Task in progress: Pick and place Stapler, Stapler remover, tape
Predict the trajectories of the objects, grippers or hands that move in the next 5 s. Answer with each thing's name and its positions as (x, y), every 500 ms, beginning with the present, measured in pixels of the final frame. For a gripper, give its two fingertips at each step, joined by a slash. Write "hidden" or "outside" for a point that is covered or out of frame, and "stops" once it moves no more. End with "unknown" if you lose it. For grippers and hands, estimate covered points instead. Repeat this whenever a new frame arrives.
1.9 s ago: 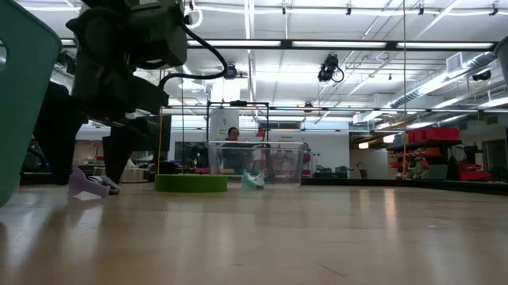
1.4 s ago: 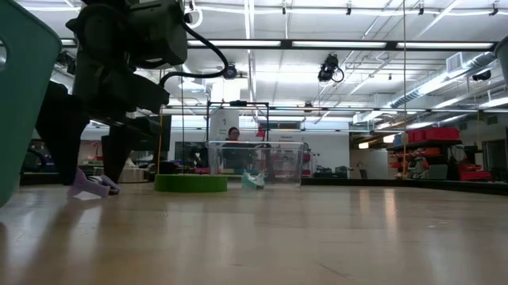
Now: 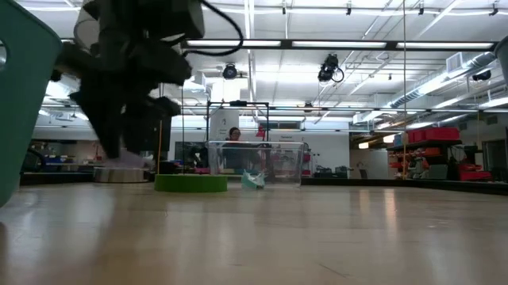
purple staple remover: (127, 159) (199, 117) (227, 104) (230, 106) (239, 101) (244, 97) (238, 108) (239, 108) (237, 137) (239, 164) (240, 174)
robot's left gripper: (134, 161)/(115, 158) (210, 112)/(201, 109) (226, 104)/(223, 103) (228, 107)/(228, 106) (235, 102)/(237, 102) (242, 95)/(246, 94) (236, 110)/(242, 108) (237, 109)/(243, 106) (239, 140)/(246, 138) (241, 138)/(253, 134) (245, 129)/(258, 123)
robot's right gripper: outside outside outside (326, 5)/(325, 10) (337, 25)/(336, 27) (333, 30)/(332, 32) (323, 19)/(323, 21) (322, 18)/(322, 20) (322, 18)/(322, 20) (323, 20)/(323, 22) (323, 39)/(323, 40)

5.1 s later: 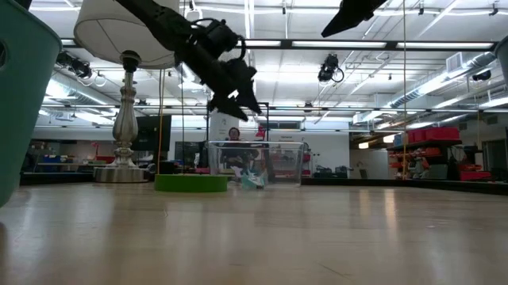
robot's left gripper: (249, 119)/(261, 113) (269, 83)/(277, 76) (269, 87)/(275, 78) (254, 98)/(248, 88) (241, 105)/(233, 98) (241, 105)/(233, 98) (241, 105)/(233, 98) (239, 132)/(231, 126) (222, 161)/(208, 162) (216, 174)/(203, 175) (217, 179)/(203, 180)

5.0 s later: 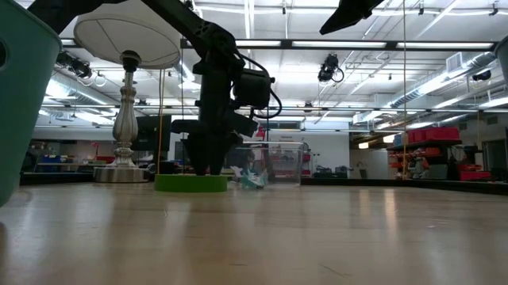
green tape roll: (190, 183) (190, 183) (208, 163) (227, 143) (246, 123) (262, 91) (277, 59) (291, 30) (296, 15) (299, 6) (300, 6)
robot's left gripper: (217, 179)/(203, 180) (212, 180)/(206, 180) (210, 180)/(204, 180) (214, 165)/(209, 165) (257, 123)/(254, 123) (268, 97)/(267, 96) (270, 63)/(272, 62) (285, 35)/(287, 32) (292, 19)/(293, 15) (295, 13)/(296, 8) (296, 12)/(297, 7)
robot's right gripper: (321, 36)/(321, 37) (320, 35)/(320, 36) (320, 35)/(320, 36) (320, 35)/(320, 36) (321, 35)/(321, 36) (325, 30)/(325, 31) (322, 21)/(323, 22) (316, 10)/(319, 16) outside/(317, 15) outside outside

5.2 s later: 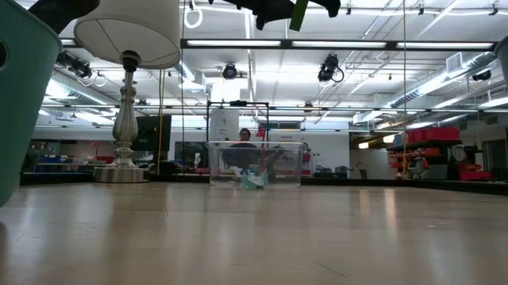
green tape roll: (300, 6) (301, 4) (302, 5) (305, 10) (311, 14) (316, 12) (321, 3) (326, 1) hidden hidden hidden
robot's left gripper: (296, 12)/(297, 7) (296, 12)/(297, 7) (296, 12)/(297, 7) (290, 21)/(294, 9) (281, 27)/(284, 19) (282, 24)/(282, 23) (282, 24)/(282, 23) (279, 28)/(279, 28) (279, 28)/(279, 27) (283, 22)/(283, 21) (289, 14)/(289, 13)
robot's right gripper: outside outside outside outside (305, 5)/(304, 11) (316, 7)/(313, 12) outside outside outside outside outside

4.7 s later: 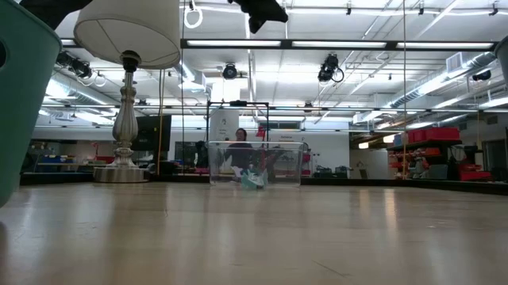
robot's right gripper: outside outside outside outside outside outside outside (464, 1)/(454, 6) outside outside outside

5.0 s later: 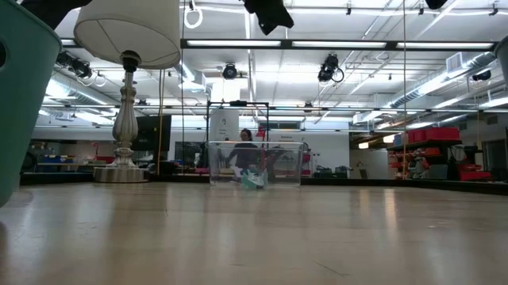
robot's left gripper: (291, 24)/(291, 23) (299, 49)/(298, 48) (290, 90)/(283, 88) (289, 116)/(271, 113) (272, 148)/(249, 148) (256, 171)/(235, 172) (276, 170)/(257, 174) (275, 169)/(251, 175) (271, 178)/(246, 182) (266, 181)/(244, 184) (263, 182)/(249, 184)
robot's right gripper: outside outside outside outside (392, 1)/(392, 1) (391, 2)/(391, 2) (389, 4)/(389, 4) stops

